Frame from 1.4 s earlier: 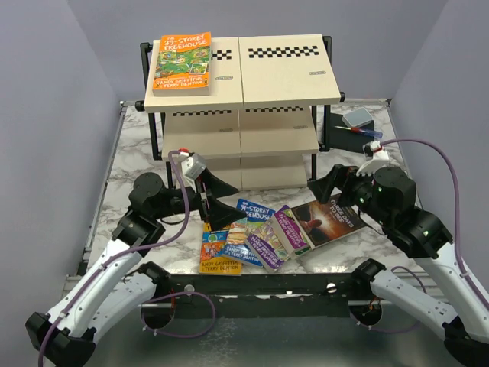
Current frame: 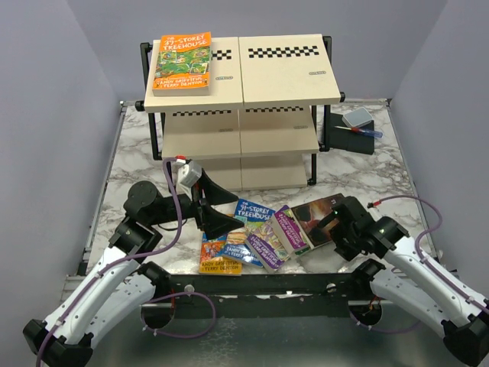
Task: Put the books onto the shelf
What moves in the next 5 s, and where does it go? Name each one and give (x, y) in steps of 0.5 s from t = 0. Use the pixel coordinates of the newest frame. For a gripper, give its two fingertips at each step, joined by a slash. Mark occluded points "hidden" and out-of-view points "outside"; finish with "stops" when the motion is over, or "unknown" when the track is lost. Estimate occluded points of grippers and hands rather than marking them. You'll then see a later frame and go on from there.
dark Three Days to See book: (329, 219) (331, 218) (333, 216) (336, 212) (317, 196) (292, 187) (272, 183) (264, 180) (260, 180) (256, 179) (256, 178)
robot's left gripper: (239, 198)/(244, 222) (241, 199)/(246, 221) (241, 199)/(247, 221) (242, 199)/(247, 220) (243, 195)/(251, 211) (246, 193)/(254, 204) (249, 193)/(253, 199) (251, 195)/(252, 195) (248, 197)/(248, 197) (245, 195)/(245, 195) (245, 192)/(245, 193)
robot's right gripper: (319, 226)/(335, 248) (325, 231)/(327, 236) (330, 233)/(330, 233) (338, 226)/(338, 226) (332, 208)/(332, 208) (305, 206)/(305, 206) (290, 201)/(290, 201) (285, 199)/(285, 199) (281, 202)/(283, 197) (281, 212)/(282, 206) (282, 214)/(281, 209)

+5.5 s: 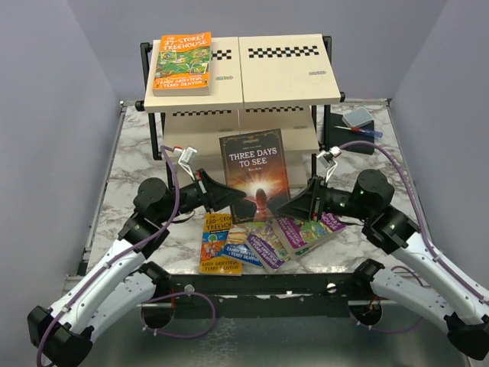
dark Three Days to See book: (255, 176) (252, 176) (263, 177) (264, 165) (243, 152) (216, 141) (196, 134) (191, 127) (187, 125) stops
robot's left gripper: (244, 190)/(244, 191) (242, 191)/(242, 191) (233, 187)/(241, 187) (199, 162)/(225, 166) (173, 153)/(203, 160) (176, 155)/(204, 165) (182, 156)/(209, 168) (183, 158)/(210, 171) stops
robot's right gripper: (277, 210)/(278, 208) (274, 209)/(274, 209) (276, 206)/(276, 206) (270, 193)/(271, 193) (248, 177)/(248, 177) (220, 163)/(220, 163) (203, 155)/(203, 155) (202, 144)/(202, 144) (197, 142)/(197, 142) (200, 139)/(202, 140) (200, 135)/(205, 141)

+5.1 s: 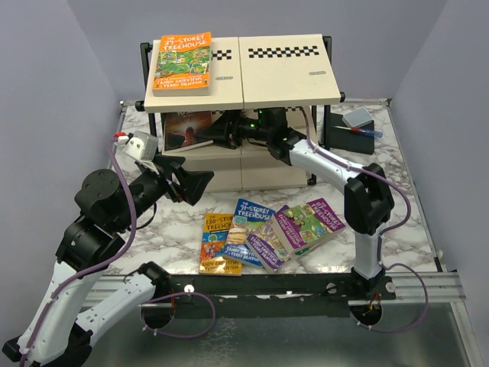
purple 117-Storey Treehouse book: (307, 226) (307, 226) (307, 226) (307, 226) (307, 226) (307, 226) (306, 226) (306, 226) (302, 223) (297, 219) (296, 219)
robot's left gripper: (186, 158)/(213, 170) (186, 158)/(213, 170) (194, 165)/(218, 178) (218, 179)/(236, 195) (239, 194)/(254, 207) (265, 202)/(283, 211) (278, 199)/(298, 205) (285, 209)/(304, 215) (284, 213)/(300, 220) (280, 217)/(297, 225) (275, 200)/(296, 210)
robot's right gripper: (202, 135)/(207, 141) (214, 141)/(221, 148) (245, 167)/(255, 175) (289, 194)/(304, 204) (319, 226)/(335, 243) (315, 229)/(330, 249) (315, 227)/(328, 247) (314, 227)/(325, 244) (310, 223)/(321, 238) (304, 218)/(314, 231) (305, 218)/(319, 233)

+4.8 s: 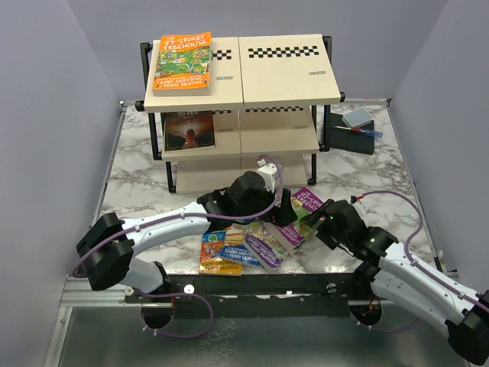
purple 117-Storey Treehouse book: (296, 219) (296, 219) (300, 220) (301, 220) (303, 221) (306, 222) (310, 221) (314, 213) (309, 204) (296, 195) (293, 193)
robot's left gripper: (276, 207)/(296, 216) (273, 207)/(294, 216) (276, 212)/(295, 220) (278, 214)/(296, 222) (279, 216)/(297, 224) (281, 221)/(299, 230) (283, 221)/(301, 230) (284, 213)/(304, 224) (284, 211)/(300, 220) (285, 207)/(289, 210) (284, 207)/(286, 208)
robot's right gripper: (304, 218)/(317, 233) (306, 219)/(319, 234) (306, 220)/(320, 235) (304, 221)/(316, 236) (302, 221)/(313, 235) (303, 223)/(312, 233) (316, 228)/(319, 231) (324, 220)/(327, 222) (312, 208)/(315, 208) (302, 200)/(304, 199) (303, 200)/(306, 198)

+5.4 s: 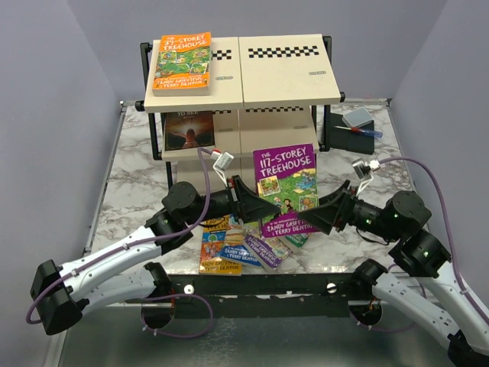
purple 117-Storey Treehouse book: (287, 190) (281, 188) (277, 186) (273, 182) (269, 180) (269, 176) (270, 152) (259, 106) (248, 60) (247, 46) (242, 50)
robot's left gripper: (278, 204)/(279, 206) (275, 202)/(276, 204) (269, 199)/(270, 202) (266, 196)/(267, 199) (263, 195)/(264, 197) (247, 189)/(255, 195) (209, 185)/(231, 194) (202, 191)/(226, 203) (203, 195)/(227, 208) stops
robot's right gripper: (297, 212)/(302, 205) (290, 224)/(291, 216) (292, 224)/(292, 218) (295, 216)/(294, 210) (292, 210)/(292, 208) (294, 208)/(294, 207) (294, 185)/(294, 184) (281, 125)/(283, 125) (257, 86)/(259, 88) (259, 68)/(261, 71) (252, 71)/(254, 74)

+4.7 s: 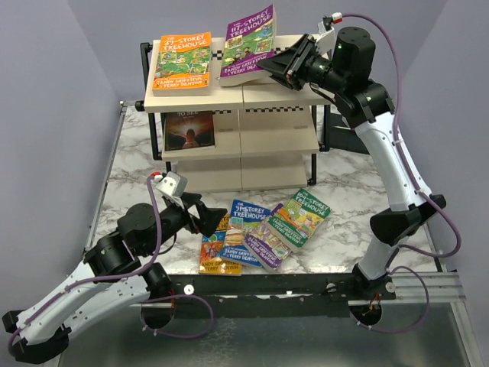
purple 117-Storey Treehouse book: (248, 46) (238, 54) (238, 55) (239, 57) stops
robot's left gripper: (202, 196)/(226, 209) (202, 196)/(226, 209) (202, 196)/(226, 209) (203, 196)/(227, 209) (202, 196)/(226, 209) (202, 196)/(226, 209) (202, 196)/(226, 209) (202, 196)/(226, 209) (210, 197)/(234, 210) (240, 198)/(262, 211) (264, 195)/(286, 205)
robot's right gripper: (258, 66)/(260, 69) (251, 72)/(253, 75) (250, 72)/(252, 76) (252, 67)/(260, 77) (261, 68)/(271, 78) (262, 68)/(274, 76) (252, 73)/(263, 80) (260, 78)/(273, 84) (306, 128)/(318, 132) (313, 198)/(326, 203) (309, 220)/(325, 231)

